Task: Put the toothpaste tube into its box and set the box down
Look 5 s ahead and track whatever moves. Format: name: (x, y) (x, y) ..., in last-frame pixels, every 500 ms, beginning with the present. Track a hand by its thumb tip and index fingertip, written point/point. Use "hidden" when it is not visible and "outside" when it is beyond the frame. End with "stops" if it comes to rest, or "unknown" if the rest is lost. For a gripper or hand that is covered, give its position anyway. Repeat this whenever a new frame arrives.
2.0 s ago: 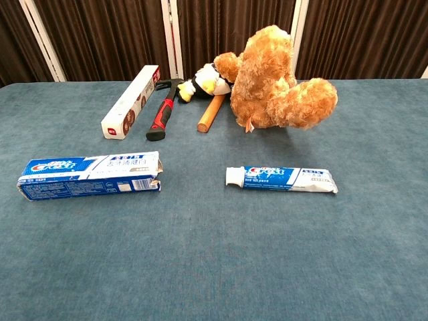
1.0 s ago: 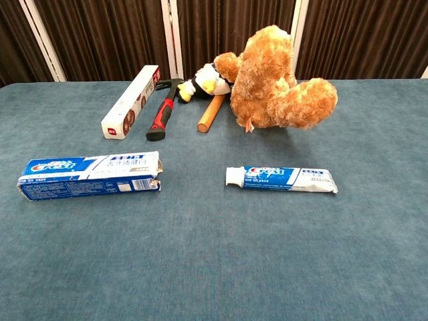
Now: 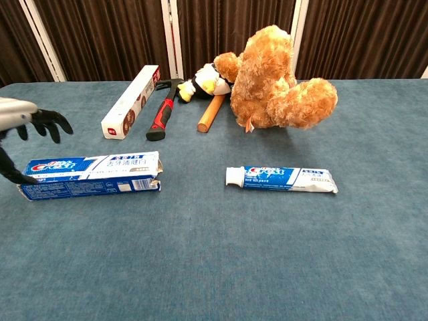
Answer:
blue and white toothpaste box: (91, 176) (90, 176) (82, 167) (63, 108) (45, 49) (35, 41) (32, 43) (35, 48) (45, 56) (86, 72) (154, 71)
toothpaste tube: (282, 179) (282, 179) (282, 179) (282, 179) (282, 179) (282, 179) (281, 180) (279, 180) (295, 164) (346, 97) (390, 13)
left robot hand: (37, 182)/(72, 132) (67, 190)/(92, 153) (65, 180)/(82, 148) (40, 122)/(57, 87) (18, 66)/(30, 29) (9, 58)/(19, 21) (6, 60)/(15, 23) (9, 65)/(17, 27) (22, 72)/(29, 34) (65, 93)/(71, 53) (130, 101)/(134, 58)
right robot hand: outside outside outside outside (370, 183)/(345, 155) (311, 192)/(293, 165) (313, 186)/(298, 158) (312, 193)/(302, 170) (328, 170)/(318, 149) (388, 95)/(375, 73) outside

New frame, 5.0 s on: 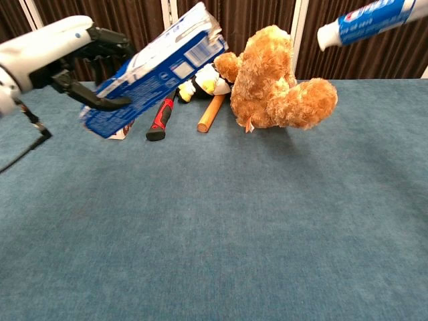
blue and white toothpaste box: (154, 71) (193, 54) (207, 40) (227, 45) (240, 44) (251, 40) (274, 35) (304, 30) (322, 18) (313, 4) (295, 0)
left robot hand: (130, 101)/(134, 58) (169, 83)/(167, 41) (184, 68)/(182, 27) (203, 73)/(202, 30) (214, 71)/(214, 28) (224, 66)/(224, 21) (245, 59)/(247, 13) (280, 52)/(280, 6) (308, 35)/(301, 0) (307, 14)/(296, 0) (295, 2)/(277, 0)

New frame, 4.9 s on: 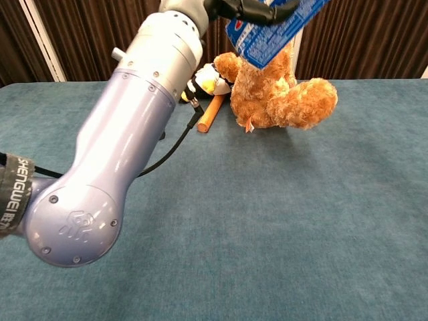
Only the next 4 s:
blue and white toothpaste box: (299, 0) (278, 2) (260, 1) (240, 1) (232, 21) (190, 105) (156, 161) (138, 188) (138, 188)
left robot hand: (299, 2)/(281, 0) (279, 3)/(261, 0) (265, 2)/(243, 0) (245, 0)/(222, 0) (233, 22)/(208, 2) (171, 123)/(169, 88) (127, 174)/(145, 127) (66, 180)/(95, 116) (7, 159)/(36, 80)

